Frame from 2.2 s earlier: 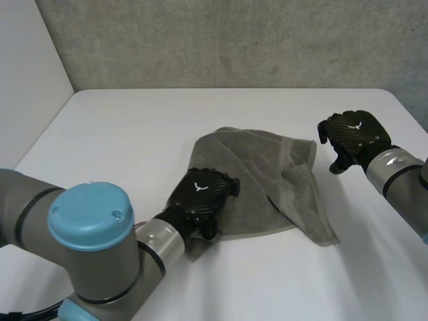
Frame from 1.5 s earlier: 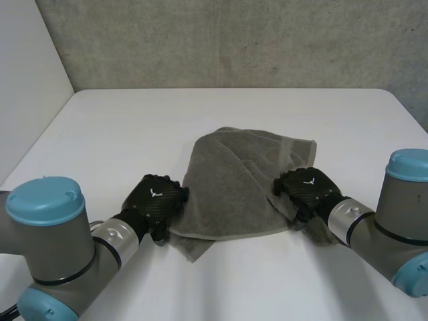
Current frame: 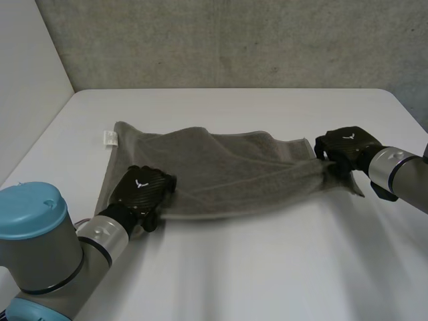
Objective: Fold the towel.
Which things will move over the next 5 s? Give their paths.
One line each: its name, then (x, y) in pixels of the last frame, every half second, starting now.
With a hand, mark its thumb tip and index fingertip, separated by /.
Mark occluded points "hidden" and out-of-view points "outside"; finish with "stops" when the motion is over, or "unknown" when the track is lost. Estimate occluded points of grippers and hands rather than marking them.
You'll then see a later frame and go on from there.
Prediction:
gray towel: (211, 175) (214, 178) (216, 181) (218, 183) (218, 183) (218, 183) (220, 180) (234, 176) (233, 175) (224, 168) (219, 165)
left hand: (150, 228)/(171, 192) (134, 241)/(157, 204) (118, 254)/(142, 216) (109, 257)/(133, 219) (110, 245)/(132, 210) (112, 236)/(130, 205) (108, 218)/(126, 197) (100, 189)/(115, 166) (100, 183)/(114, 160) (99, 178)/(113, 156) (101, 176)/(115, 155)
right hand: (335, 174)/(320, 159) (347, 193)/(325, 162) (358, 212)/(330, 166) (363, 224)/(330, 170) (357, 227)/(323, 173) (356, 229)/(322, 174) (356, 229)/(322, 174) (376, 229)/(344, 185) (365, 250)/(329, 210) (348, 224)/(317, 192) (335, 203)/(312, 178)

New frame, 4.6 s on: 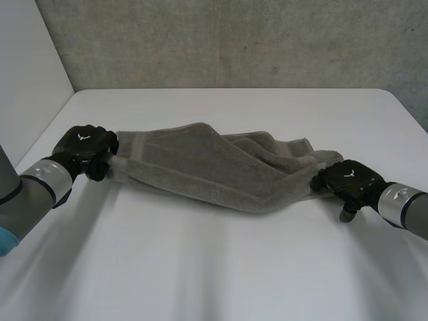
gray towel: (222, 167) (218, 165) (211, 159) (211, 159) (216, 160) (220, 162) (223, 161) (223, 164) (224, 166) stops
left hand: (99, 177)/(113, 156) (101, 176)/(116, 154) (103, 177)/(118, 154) (104, 178)/(119, 154) (104, 179)/(119, 156) (104, 181)/(120, 157) (104, 174)/(119, 151) stops
right hand: (344, 219)/(314, 188) (333, 199)/(311, 176) (336, 179)/(317, 162) (339, 177)/(318, 156) (341, 178)/(323, 156) (343, 178)/(327, 156) (347, 167)/(332, 148) (339, 185)/(323, 157) (336, 198)/(320, 170) (342, 183)/(328, 169) (343, 191)/(322, 169)

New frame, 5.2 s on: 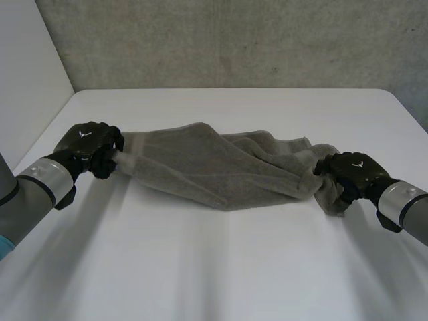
gray towel: (225, 167) (225, 165) (217, 153) (211, 117) (208, 72) (223, 133) (233, 179) (230, 175) stops
left hand: (104, 175)/(120, 151) (97, 167)/(112, 143) (69, 136)/(86, 107) (71, 108)/(86, 79) (88, 86)/(100, 59) (87, 140)/(102, 117) (91, 177)/(108, 157) (110, 167)/(124, 139) (124, 167)/(136, 122) (118, 167)/(137, 130) (121, 188)/(143, 144)
right hand: (343, 201)/(318, 173) (351, 179)/(338, 162) (389, 130)/(374, 111) (383, 101)/(368, 77) (352, 87)/(340, 57) (364, 142)/(347, 121) (368, 180)/(349, 166) (352, 172)/(335, 150) (352, 170)/(331, 132) (367, 178)/(341, 144) (362, 206)/(333, 171)

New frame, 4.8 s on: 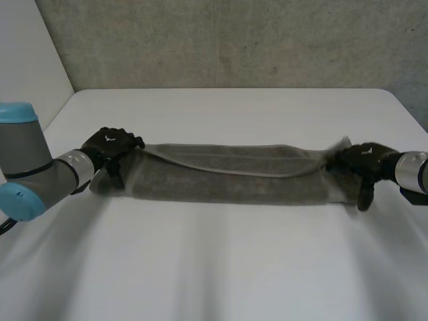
gray towel: (229, 173) (228, 172) (238, 173) (266, 179) (230, 179) (229, 179) (229, 179) (228, 177) (228, 177) (228, 177) (251, 183)
left hand: (120, 188)/(142, 146) (122, 189)/(143, 141) (122, 188)/(142, 134) (124, 175)/(142, 117) (156, 163)/(171, 99) (190, 174)/(209, 114) (217, 179)/(229, 134) (173, 181)/(184, 138) (178, 199)/(203, 160) (171, 198)/(195, 162) (160, 179)/(178, 127)
right hand: (362, 208)/(330, 167) (362, 203)/(338, 175) (373, 188)/(355, 170) (367, 148)/(349, 125) (234, 163)/(207, 127) (272, 189)/(239, 139) (299, 221)/(267, 169) (298, 215)/(271, 171) (302, 209)/(282, 183) (299, 209)/(280, 187) (330, 196)/(308, 172)

